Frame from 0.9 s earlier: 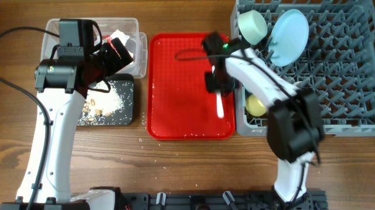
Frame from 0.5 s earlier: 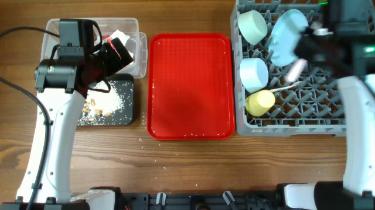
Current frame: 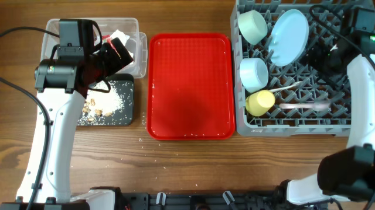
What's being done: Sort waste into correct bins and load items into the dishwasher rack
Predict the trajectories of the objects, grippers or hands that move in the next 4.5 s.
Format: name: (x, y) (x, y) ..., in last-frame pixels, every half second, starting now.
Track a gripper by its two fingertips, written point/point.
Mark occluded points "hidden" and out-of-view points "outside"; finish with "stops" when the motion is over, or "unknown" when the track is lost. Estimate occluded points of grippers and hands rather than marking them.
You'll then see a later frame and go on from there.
robot's left gripper: (101, 70)/(128, 53) (101, 70)/(128, 53) (101, 70)/(128, 53) (101, 70)/(128, 53) (101, 70)/(128, 53) (99, 65)/(127, 52) (111, 106)/(140, 110) (110, 111)/(139, 115) stops
robot's right gripper: (306, 63)/(328, 80) (328, 79)/(364, 102) (313, 76)/(347, 87) (266, 107)/(292, 109) stops

